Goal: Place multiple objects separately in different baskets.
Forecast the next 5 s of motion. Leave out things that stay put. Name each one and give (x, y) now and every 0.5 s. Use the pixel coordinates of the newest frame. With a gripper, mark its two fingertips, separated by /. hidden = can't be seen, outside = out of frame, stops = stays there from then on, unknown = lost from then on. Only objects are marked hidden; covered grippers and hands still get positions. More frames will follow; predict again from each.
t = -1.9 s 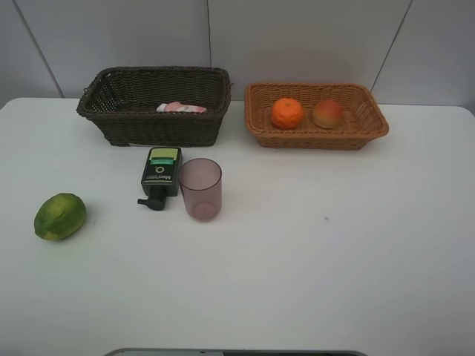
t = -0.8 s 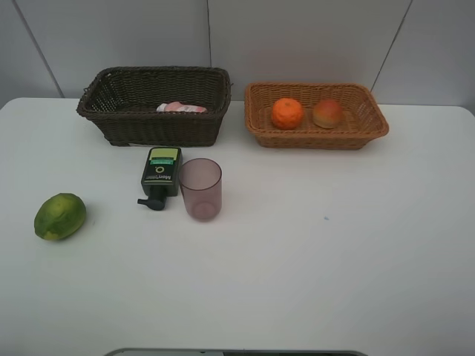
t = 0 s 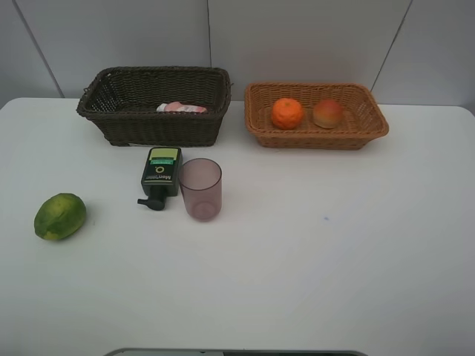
black robot gripper: outside outside outside outside (82, 135)/(126, 144) (134, 160)/(179, 160) (128, 165)/(177, 165) (137, 171)/(182, 167) (140, 182)/(183, 178) (142, 184)/(182, 179) (143, 182)/(177, 179)

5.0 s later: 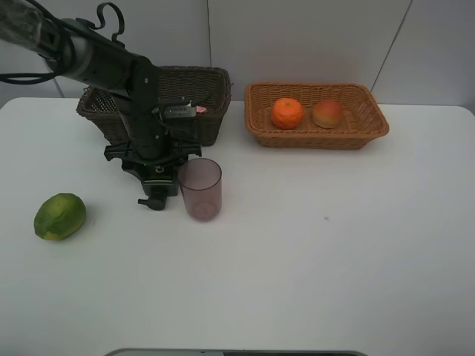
black pump bottle: (160, 176) (159, 176) (158, 177) (155, 166) (149, 148) (139, 107) (146, 69) (165, 76) (174, 77) (176, 86) (169, 104)
black robot gripper: (143, 182)/(177, 179) (142, 182)/(177, 179) (141, 182)/(176, 179) (138, 171)/(175, 170) (132, 153)/(170, 156) (124, 111)/(153, 127) (137, 80)/(147, 96) (161, 83)/(170, 98) (169, 85)/(177, 100) (172, 86)/(182, 100) (168, 84)/(183, 97)

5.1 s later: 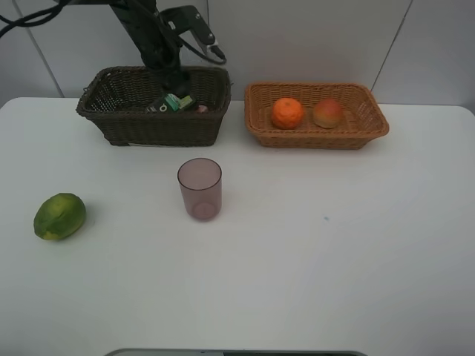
black robot gripper: (168, 84)/(183, 96) (172, 94)/(199, 109) (176, 104)/(215, 121) (168, 123)/(213, 141) (161, 142)/(206, 159) (161, 152)/(206, 167) (159, 163)/(204, 178) (164, 175)/(207, 187) (170, 187)/(202, 193) (177, 192)/(192, 195) (178, 193)/(188, 196)

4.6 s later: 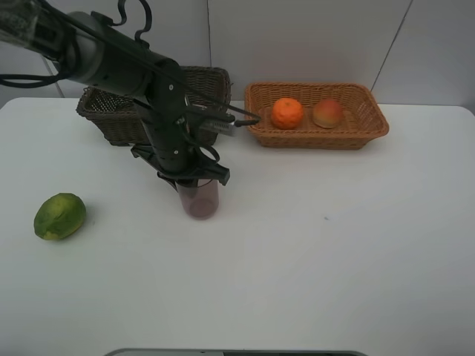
translucent pink cup: (197, 188) (196, 187) (193, 184) (171, 149) (121, 112) (93, 86) (71, 53) (85, 65) (99, 76) (116, 87) (127, 95)
black robot gripper: (179, 193)/(189, 196) (177, 192)/(188, 196) (175, 189)/(186, 194) (151, 152)/(165, 157) (99, 119)/(113, 123) (71, 93)/(88, 97) (50, 65)/(69, 67) (68, 77)/(83, 76) (84, 85)/(98, 85) (101, 94)/(114, 94) (112, 100)/(124, 100)

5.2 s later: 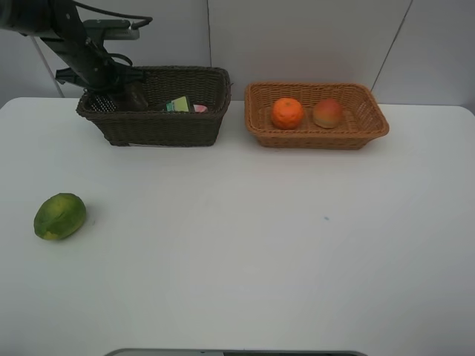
green mango: (60, 217) (60, 217) (60, 217) (60, 217) (60, 217) (60, 217) (60, 217) (60, 217) (61, 216) (63, 213) (70, 192)
black robot gripper: (113, 101)/(125, 101) (104, 104)/(133, 102) (94, 87)/(131, 87) (70, 99)/(115, 102) (44, 142)/(96, 151) (34, 191)/(86, 202) (33, 203)/(84, 214) (36, 215)/(88, 225) (39, 213)/(86, 222) (41, 209)/(88, 218) (48, 187)/(95, 197)

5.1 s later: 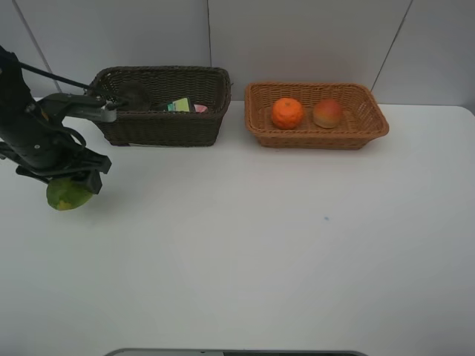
green mango: (71, 188) (171, 126) (239, 94) (292, 78) (301, 97) (301, 105) (310, 114) (315, 121) stops
black robot gripper: (49, 183)/(96, 194) (152, 117)/(193, 131) (222, 88)/(259, 98) (279, 75)/(311, 83) (288, 97)/(318, 106) (289, 106)/(317, 117) (290, 104)/(318, 116) (284, 91)/(312, 102) (220, 66)/(254, 73) outside outside

